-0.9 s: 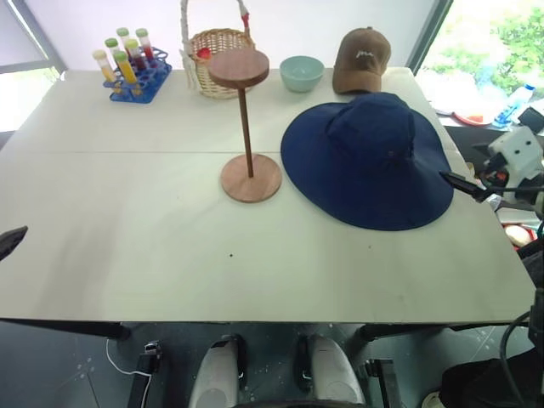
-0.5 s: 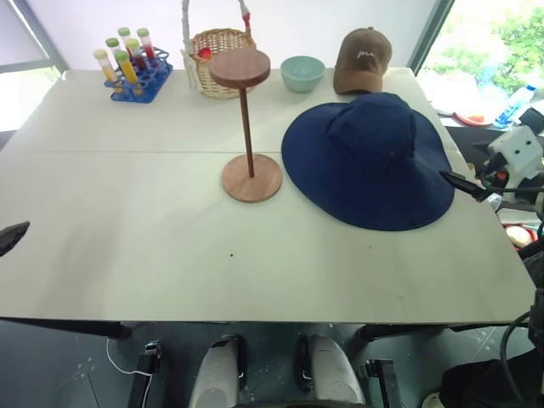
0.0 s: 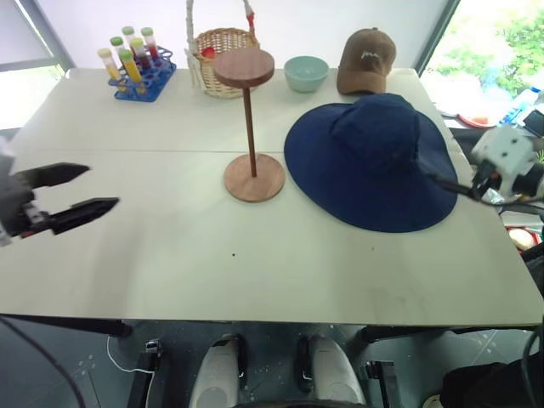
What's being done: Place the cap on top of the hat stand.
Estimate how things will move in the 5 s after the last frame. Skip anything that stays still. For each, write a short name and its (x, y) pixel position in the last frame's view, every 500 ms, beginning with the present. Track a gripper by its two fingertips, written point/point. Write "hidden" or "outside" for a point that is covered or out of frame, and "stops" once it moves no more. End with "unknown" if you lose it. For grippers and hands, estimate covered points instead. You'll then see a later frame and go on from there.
navy wide-brimmed hat: (368, 160) (375, 162) (369, 156) (363, 149) (363, 148) (373, 148) (380, 148) (376, 138) (376, 106) (377, 75) (311, 31)
left gripper: (90, 168)/(120, 200) (161, 170)/(174, 205) (191, 166)/(198, 203) (189, 163)/(196, 201) (187, 160)/(196, 198) (187, 157)/(196, 195) (187, 155)/(198, 193) (188, 151)/(199, 189) (184, 131)/(197, 171) (179, 111)/(196, 152) (170, 106)/(190, 147)
right gripper: (463, 150)/(428, 176) (439, 196)/(410, 228) (417, 197)/(390, 230) (371, 191)/(348, 223) (343, 176)/(324, 207) (370, 165)/(348, 193) (393, 164)/(373, 188) (384, 166)/(378, 172) (397, 130)/(393, 137) (411, 95)/(409, 101) (380, 14)/(378, 20)

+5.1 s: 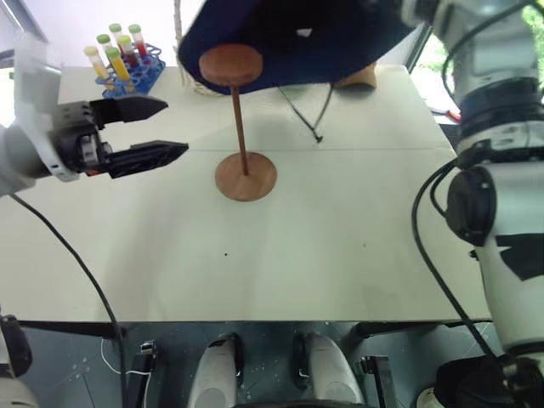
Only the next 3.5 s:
navy wide-brimmed hat: (298, 25) (273, 41) (259, 47) (230, 110) (233, 136) (230, 137) stops
left gripper: (168, 105)/(189, 146) (117, 89)/(145, 126) (60, 70)/(96, 103) (72, 65)/(104, 97) (62, 73)/(94, 103) (63, 105)/(94, 133) (69, 117)/(100, 147) (64, 118)/(95, 149)
right gripper: (367, 0)/(365, 5) (347, 17)/(344, 22) (343, 28)/(340, 32) (295, 111)/(292, 116) (292, 173)/(290, 177) (297, 167)/(294, 171) (326, 179)/(317, 208) (400, 119)/(387, 156)

